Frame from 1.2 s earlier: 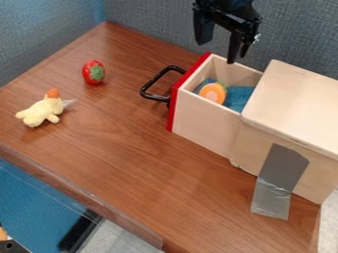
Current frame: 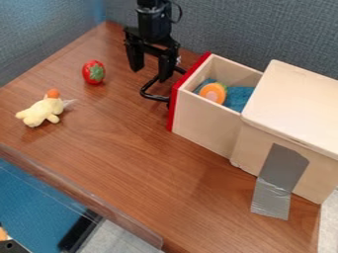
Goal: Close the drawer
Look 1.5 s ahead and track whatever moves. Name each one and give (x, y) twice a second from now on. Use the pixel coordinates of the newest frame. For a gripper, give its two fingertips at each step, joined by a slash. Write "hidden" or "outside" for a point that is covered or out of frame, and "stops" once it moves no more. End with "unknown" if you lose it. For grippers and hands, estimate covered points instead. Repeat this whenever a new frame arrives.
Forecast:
wooden drawer with red front: (212, 105) (214, 105) (226, 111) (251, 122)
round orange toy: (213, 93) (216, 94) (228, 99) hidden
blue cloth: (228, 99) (230, 99) (242, 105) hidden
black robot gripper: (136, 71)/(163, 82) (145, 85)/(160, 90) (161, 98)/(168, 100) (182, 108)/(189, 110)

